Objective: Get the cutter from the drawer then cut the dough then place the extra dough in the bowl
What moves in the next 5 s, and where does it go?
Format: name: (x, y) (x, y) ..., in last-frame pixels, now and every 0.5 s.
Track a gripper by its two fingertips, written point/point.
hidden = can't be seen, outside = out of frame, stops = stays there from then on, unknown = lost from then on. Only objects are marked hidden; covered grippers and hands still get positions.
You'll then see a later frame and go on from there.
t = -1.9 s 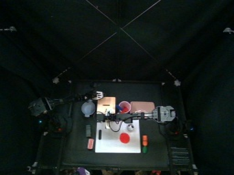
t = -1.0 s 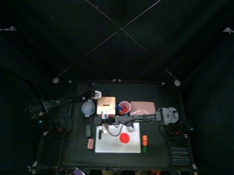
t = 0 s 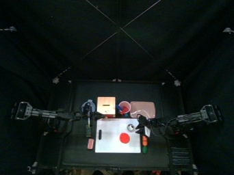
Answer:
metal cookie cutter: (131, 128) (131, 128) (131, 128) (131, 128) (131, 127) (131, 126) (131, 125) (131, 125) (131, 125) (129, 127) (127, 132)
left gripper: (105, 115)/(105, 117) (114, 121)/(114, 125) (114, 121)/(115, 125) stops
right gripper: (135, 128)/(135, 132) (134, 122)/(133, 127) (133, 123)/(131, 127) (131, 123)/(130, 127) (132, 123)/(130, 126) (132, 123)/(131, 126) (133, 122)/(132, 126) (131, 123)/(130, 127) (130, 123)/(129, 127) (128, 126)/(127, 130) (126, 130)/(125, 135)

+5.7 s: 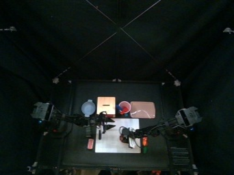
right gripper: (123, 137)/(122, 141) (124, 136)/(124, 140) (125, 136)/(125, 138) (126, 136)/(125, 138) (127, 135)/(126, 137) (126, 134)/(125, 136) (125, 134)/(124, 137) (124, 135)/(123, 137) (127, 134)/(127, 139) (133, 133)/(133, 139) (135, 132)/(134, 136)

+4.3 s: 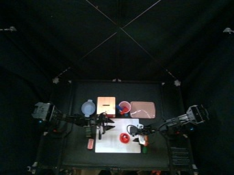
left gripper: (115, 122)/(116, 126) (115, 124)/(116, 129) (115, 124)/(115, 128) (115, 124)/(115, 128) (116, 127)/(116, 132) (119, 131)/(118, 135) (121, 131)/(119, 135) (123, 132)/(120, 136) (123, 132)/(120, 136) stops
right gripper: (132, 134)/(132, 141) (136, 133)/(135, 136) (134, 131)/(133, 135) (132, 129)/(132, 134) (131, 133)/(130, 138) (130, 137)/(129, 141) stops

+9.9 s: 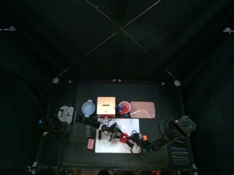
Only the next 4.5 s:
right gripper: (126, 138)/(125, 142) (126, 137)/(125, 141) (125, 136)/(125, 140) (125, 135)/(124, 140) (124, 135)/(124, 139) (124, 135)/(124, 139) (125, 136)/(124, 139) (125, 136)/(124, 138) (124, 134)/(124, 137) (124, 132)/(123, 135)

